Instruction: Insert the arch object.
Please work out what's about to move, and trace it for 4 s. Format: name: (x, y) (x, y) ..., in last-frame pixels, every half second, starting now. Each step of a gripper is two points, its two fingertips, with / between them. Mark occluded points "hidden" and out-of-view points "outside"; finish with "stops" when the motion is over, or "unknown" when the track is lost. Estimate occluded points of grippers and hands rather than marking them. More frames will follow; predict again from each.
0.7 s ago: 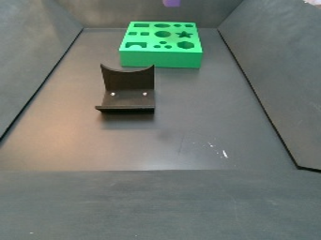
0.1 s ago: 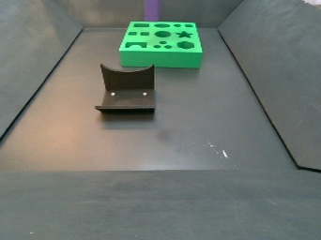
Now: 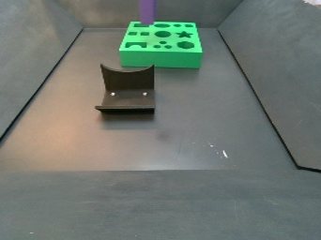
purple arch peg: (147, 12) (137, 18) (135, 20) (135, 21) stops
robot gripper: outside outside outside outside (144, 2)/(138, 0) (142, 2)/(138, 0) (140, 3)/(136, 0) (141, 6)/(136, 2) (141, 12)/(137, 8)

